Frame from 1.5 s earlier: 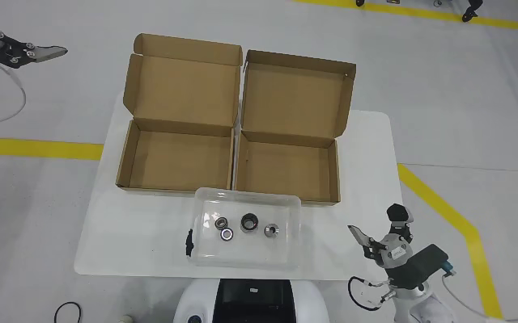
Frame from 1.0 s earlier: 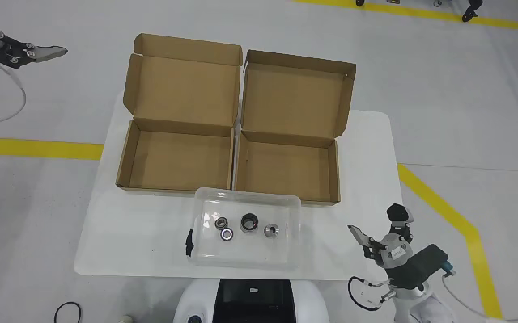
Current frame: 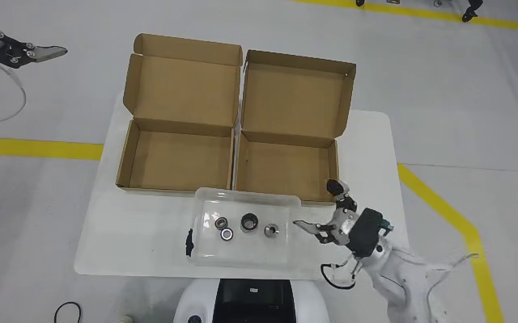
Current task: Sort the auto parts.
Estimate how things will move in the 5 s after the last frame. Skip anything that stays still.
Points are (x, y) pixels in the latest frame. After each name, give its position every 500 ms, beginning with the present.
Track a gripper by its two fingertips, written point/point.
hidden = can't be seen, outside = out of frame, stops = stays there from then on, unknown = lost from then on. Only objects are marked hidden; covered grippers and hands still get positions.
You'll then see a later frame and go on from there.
large dark metal sleeve bearing: (249, 223) (249, 223) (249, 223) (249, 223) (249, 223) (249, 223) (249, 223) (249, 223) (245, 220) (240, 215) (236, 197)
robot's right gripper: (294, 227)/(328, 180) (263, 241)/(282, 187) (257, 238)/(275, 186) (255, 242)/(270, 189) (240, 243)/(245, 202) (244, 249)/(249, 209) (242, 243)/(248, 211) (243, 235)/(246, 217) (239, 235)/(242, 216) (234, 231)/(237, 208) (229, 215)/(232, 189)

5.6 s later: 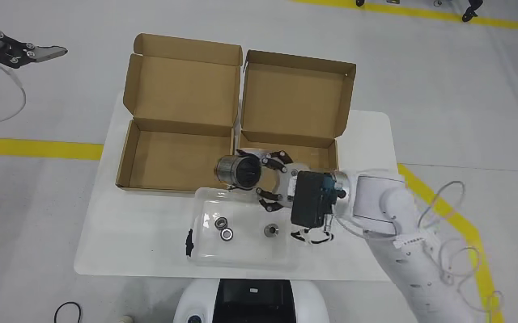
large dark metal sleeve bearing: (238, 171) (262, 136) (267, 135) (249, 152) (261, 144) (262, 148) (260, 155) (260, 161) (261, 164) stops
robot's right gripper: (231, 194)/(236, 162) (252, 162)/(261, 124) (258, 163)/(267, 123) (237, 176)/(247, 142) (246, 156)/(259, 134) (249, 160)/(261, 143) (249, 165)/(261, 151) (250, 169)/(261, 156) (249, 168)/(259, 155) (245, 174)/(265, 150) (242, 178)/(268, 138)

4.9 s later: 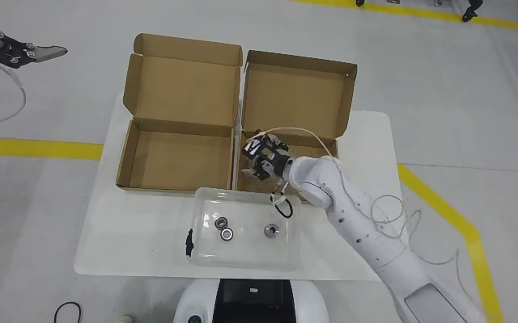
silver splined metal cylinder: (271, 231) (271, 231) (271, 231) hidden hidden (271, 231) (269, 230) (256, 226) (234, 216) (227, 202) (235, 188)
robot's right gripper: (242, 175)/(269, 139) (241, 205)/(262, 152) (258, 240)/(270, 182) (263, 259)/(270, 204) (264, 261)/(272, 211) (262, 254)/(272, 210) (265, 236)/(267, 228) (249, 233)/(251, 224) (229, 225)/(230, 215) (222, 213)/(223, 202) (227, 201)/(229, 188)

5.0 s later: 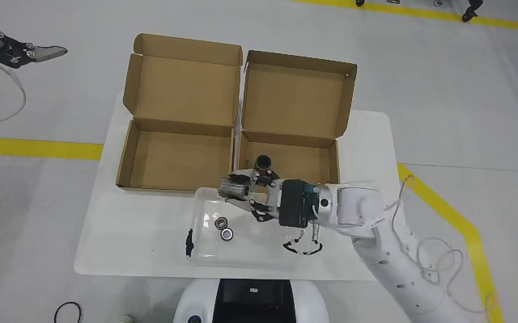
silver splined metal cylinder: (235, 188) (245, 178) (263, 167) (264, 170) (274, 173) (287, 172) (286, 173) stops
robot's right gripper: (227, 201)/(229, 188) (235, 191)/(239, 176) (252, 181)/(257, 164) (254, 182)/(258, 168) (264, 180)/(269, 170) (279, 174)/(284, 167) (276, 174)/(281, 168) (277, 177)/(282, 172) (274, 176)/(283, 169) (269, 177)/(292, 157) (249, 205)/(265, 173)

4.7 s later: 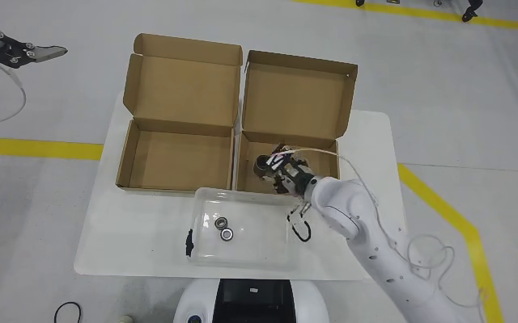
small dark roller bearing: (221, 223) (221, 223) (221, 223) (221, 223) (221, 223) hidden hidden hidden (220, 219) (217, 210) (214, 200)
robot's right gripper: (262, 183)/(286, 156) (244, 222)/(257, 189) (230, 243)/(239, 205) (231, 250)/(243, 199) (224, 252)/(233, 202) (215, 246)/(223, 211) (216, 237)/(222, 214) (218, 227)/(219, 223) (216, 226)/(217, 222) (225, 223)/(226, 219) (222, 212)/(224, 207)

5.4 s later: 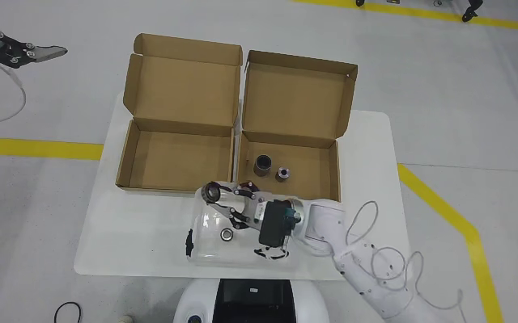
small dark roller bearing: (211, 193) (208, 165) (206, 139) (212, 125) (212, 136) (204, 152) (197, 160) (197, 164) (199, 166) (200, 167) hidden
robot's right gripper: (208, 204)/(209, 197) (203, 178)/(205, 172) (196, 151)/(199, 144) (211, 135)/(214, 127) (209, 151)/(212, 144) (194, 167)/(196, 162) (195, 166)/(196, 162) (198, 168)/(199, 164) (199, 174)/(203, 163) (182, 170)/(190, 149) (162, 184)/(168, 156)

